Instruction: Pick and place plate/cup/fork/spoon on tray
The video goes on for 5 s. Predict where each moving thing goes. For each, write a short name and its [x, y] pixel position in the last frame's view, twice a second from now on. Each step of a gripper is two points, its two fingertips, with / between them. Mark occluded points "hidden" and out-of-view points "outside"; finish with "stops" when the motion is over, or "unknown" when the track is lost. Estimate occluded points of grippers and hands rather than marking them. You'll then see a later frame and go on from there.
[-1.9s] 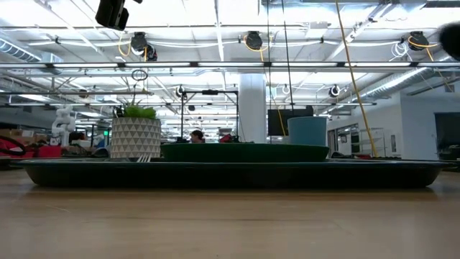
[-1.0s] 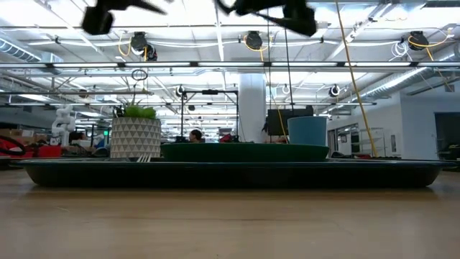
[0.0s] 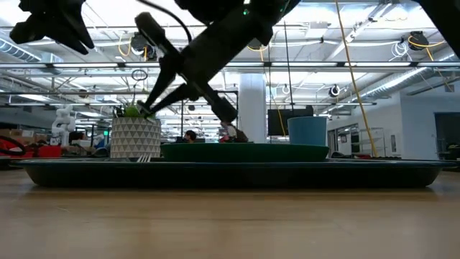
metal spoon: [147, 112] [152, 121] [143, 137] [140, 142] [135, 148] [129, 156] [126, 160] stops
robot's left gripper: [88, 55]/[94, 50] [89, 55]/[94, 50] [89, 53]/[93, 49] [89, 53]/[93, 49] [89, 53]/[93, 49] [84, 55]/[87, 50] [90, 47]/[91, 40] [80, 69]/[75, 63] [113, 130]/[106, 132] [134, 139]/[124, 144] [125, 152]/[104, 166]
robot's right gripper: [146, 110]/[146, 110] [155, 121]/[155, 121] [145, 140]/[145, 140] [144, 138]/[145, 139] [142, 135]/[148, 142] [124, 85]/[128, 94] [150, 12]/[155, 22] outside outside outside outside

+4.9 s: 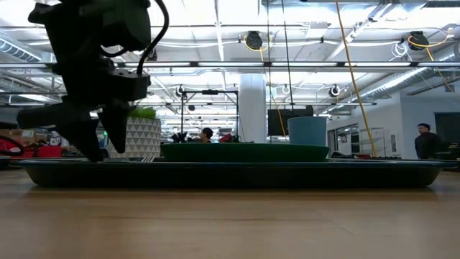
robot's left gripper: [122, 154]/[101, 166] [134, 146]/[116, 162] [142, 145]/[126, 160] [146, 145]/[136, 158] [144, 150]/[128, 163] [144, 153]/[131, 163] [125, 163]/[121, 164] [107, 149]/[107, 149] [112, 145]/[103, 146] [116, 144]/[80, 145] [115, 145]/[90, 144]
robot's right gripper: outside outside outside outside outside outside/[253, 8] outside/[246, 0] outside outside outside outside

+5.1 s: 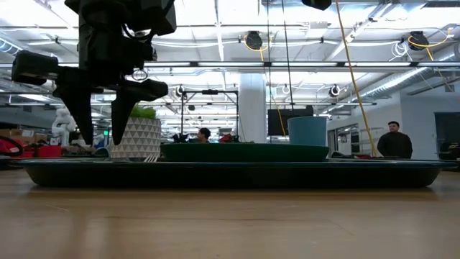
metal spoon: [126, 160] [126, 160] [124, 160] [122, 160] [124, 158] [149, 158] [143, 159] stops
metal fork: [149, 160] [149, 160] [138, 159] [127, 159] [126, 159] [126, 159] hidden [130, 159] stops
green plate: [244, 153] [244, 153] [244, 153] [244, 153] [246, 153] [252, 153] stops
robot's left gripper: [116, 145]/[90, 144] [128, 161]/[101, 162] [128, 171]/[108, 172] [114, 170]/[113, 170] [114, 152]/[114, 152] [159, 146]/[159, 146] [127, 171]/[119, 172] [146, 157]/[139, 159] [157, 137]/[152, 139] [132, 139]/[130, 139] [112, 137]/[117, 136]

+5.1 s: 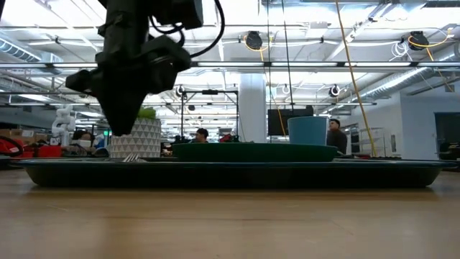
robot's left gripper: [117, 136]/[124, 134] [158, 92]/[166, 88] [195, 85]/[201, 80] [214, 72]/[220, 67] [221, 32]/[227, 27] [166, 52]/[173, 49] [157, 89]/[166, 88] [136, 120]/[166, 122] [140, 136]/[165, 139] [150, 133]/[174, 135] [142, 126]/[166, 123]

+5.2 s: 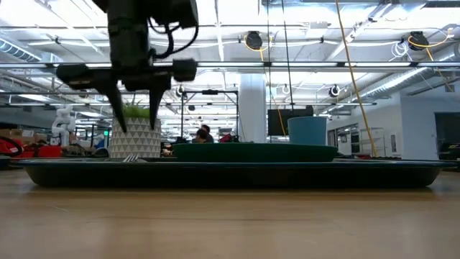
robot's left gripper: [127, 132]/[152, 130] [117, 148]/[142, 146] [118, 172]/[143, 171] [118, 174]/[143, 173] [127, 173]/[144, 172] [139, 171]/[142, 171] [139, 169]/[140, 169] [144, 168]/[144, 168] [135, 168]/[137, 168] [138, 168]/[139, 168] [135, 168]/[141, 168]

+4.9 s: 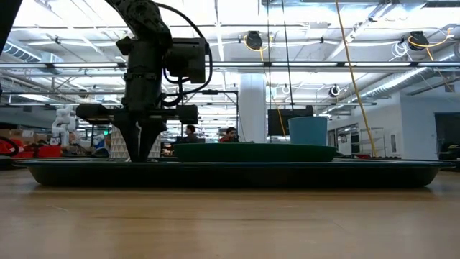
robot's left gripper: [136, 168]/[140, 168] [146, 151]/[158, 151] [153, 127]/[164, 127] [142, 129]/[154, 129] [139, 131]/[149, 132] [148, 133]/[156, 134] [147, 136]/[153, 136] [141, 144]/[146, 143] [149, 145]/[154, 143] [149, 147]/[154, 145] [151, 149]/[156, 148]
robot's right gripper: outside outside outside/[324, 3] outside outside outside stops

